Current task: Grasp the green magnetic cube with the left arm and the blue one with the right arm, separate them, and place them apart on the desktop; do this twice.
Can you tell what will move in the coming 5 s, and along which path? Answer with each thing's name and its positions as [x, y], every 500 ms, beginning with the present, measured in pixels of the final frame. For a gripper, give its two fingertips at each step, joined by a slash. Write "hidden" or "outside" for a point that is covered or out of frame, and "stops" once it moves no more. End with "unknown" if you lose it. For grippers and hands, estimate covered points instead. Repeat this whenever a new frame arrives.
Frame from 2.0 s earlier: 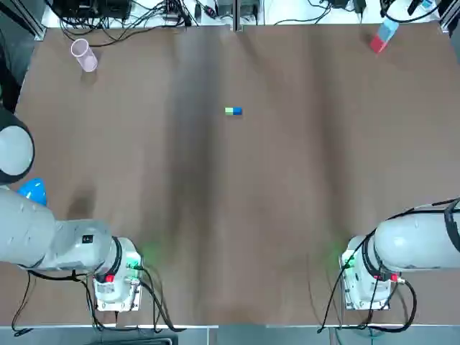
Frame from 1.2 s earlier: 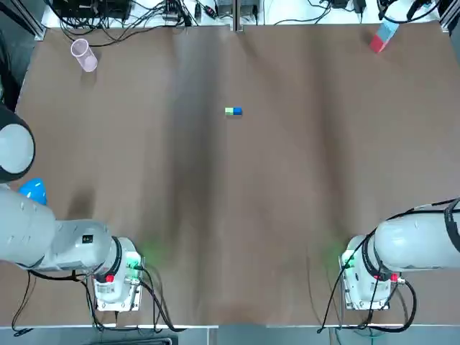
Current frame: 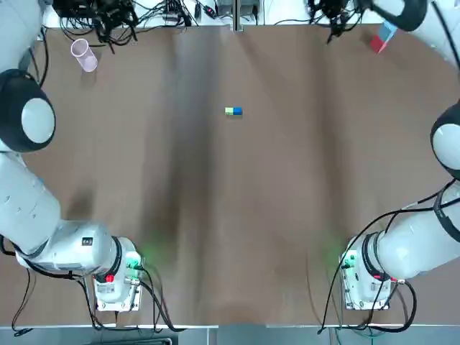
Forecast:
left gripper: [114, 53]/[137, 40] [149, 64]/[161, 45] [173, 78]/[181, 60] [197, 93]/[202, 75] [211, 102]/[214, 84] [217, 108]/[219, 91] [222, 116]/[224, 100] [224, 117]/[226, 101] [224, 116]/[226, 101] [226, 119]/[227, 105] [226, 119]/[228, 106]
right gripper: [328, 43]/[313, 22] [278, 81]/[270, 59] [262, 89]/[257, 69] [246, 97]/[244, 78] [240, 105]/[239, 88] [237, 110]/[237, 94] [237, 115]/[237, 100] [238, 122]/[238, 105] stops

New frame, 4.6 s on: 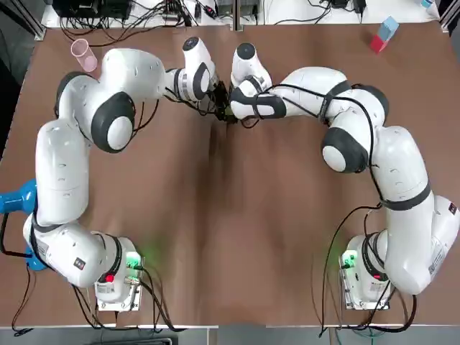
left gripper: [226, 120]/[228, 106] [226, 119]/[228, 107] [226, 118]/[227, 108] [226, 118]/[227, 109] [226, 118]/[227, 109] [226, 116]/[227, 109] [226, 116]/[227, 109] [218, 108]/[220, 100] [207, 95]/[208, 88] [188, 63]/[190, 56] [189, 65]/[190, 59]

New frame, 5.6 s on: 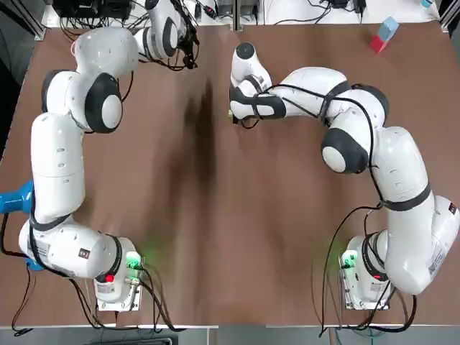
left gripper: [195, 68]/[198, 50] [209, 92]/[213, 74] [216, 109]/[219, 91] [220, 119]/[223, 102] [224, 123]/[227, 106] [228, 124]/[230, 108] [229, 123]/[230, 109] [229, 122]/[231, 110] stops

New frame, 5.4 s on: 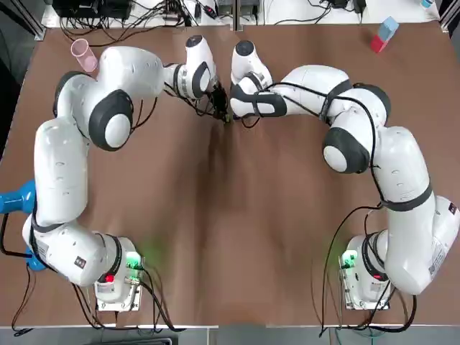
green magnetic cube: [228, 117] [214, 115] [206, 153] [195, 182] [185, 198] stops
left gripper: [227, 121]/[229, 114] [213, 118]/[216, 111] [203, 156]/[207, 149] [192, 184]/[198, 179] [183, 200]/[190, 195] [188, 177]/[201, 162] [196, 129]/[204, 112] [211, 126]/[217, 109] [226, 123]/[230, 106] [228, 122]/[231, 107] [230, 121]/[233, 107]
right gripper: [236, 119]/[236, 109] [236, 120]/[236, 109] [237, 122]/[237, 106] [244, 119]/[244, 102] [252, 114]/[252, 97] [262, 109]/[261, 92] stops

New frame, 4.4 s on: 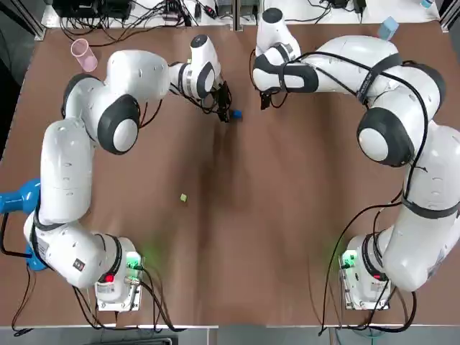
blue magnetic cube: [235, 114] [235, 114] [235, 114] [235, 114] [235, 114] [235, 114] [233, 110] [233, 106] stops
blue magnetic cube: [239, 114] [239, 114] [239, 114] [239, 114] [239, 114] [239, 114] [237, 110] [238, 106] stops
left gripper: [227, 122]/[231, 106] [229, 121]/[232, 107] [232, 124]/[234, 109] [233, 122]/[235, 110] [234, 119]/[235, 111] [234, 119]/[235, 111] [231, 114]/[233, 106] [231, 110]/[233, 102] stops
right gripper: [263, 109]/[262, 92] [263, 109]/[262, 92] [262, 109]/[262, 92] [262, 109]/[262, 92] [262, 109]/[262, 91] [256, 106]/[256, 90] [249, 113]/[249, 96] [245, 114]/[245, 98] [242, 115]/[242, 99] stops

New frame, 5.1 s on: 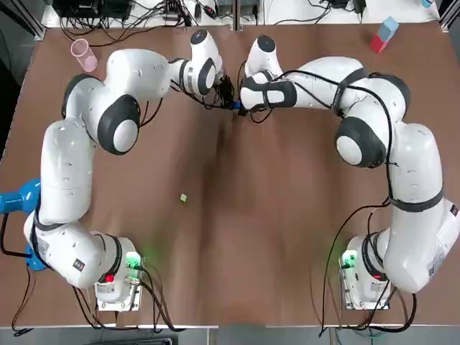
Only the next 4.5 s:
blue magnetic cube: [234, 105] [234, 105] [234, 105] [234, 105] [233, 107] [233, 112] [236, 116] stops
blue magnetic cube: [239, 105] [239, 105] hidden hidden [242, 104] [253, 107] [261, 130] [257, 171] [260, 185] [263, 198]
left gripper: [232, 109]/[234, 101] [232, 109]/[234, 101] [232, 109]/[234, 101] [232, 109]/[233, 101] [231, 111]/[233, 103] [232, 116]/[234, 108] [231, 117]/[234, 106] [224, 104]/[229, 85] outside outside
right gripper: [241, 116]/[241, 100] [240, 113]/[240, 101] [239, 110]/[239, 101] [239, 109]/[240, 101] [244, 109]/[244, 100] [254, 111]/[252, 103] [263, 133]/[260, 125] [258, 174]/[256, 167] [261, 188]/[259, 180] [263, 202]/[262, 194]

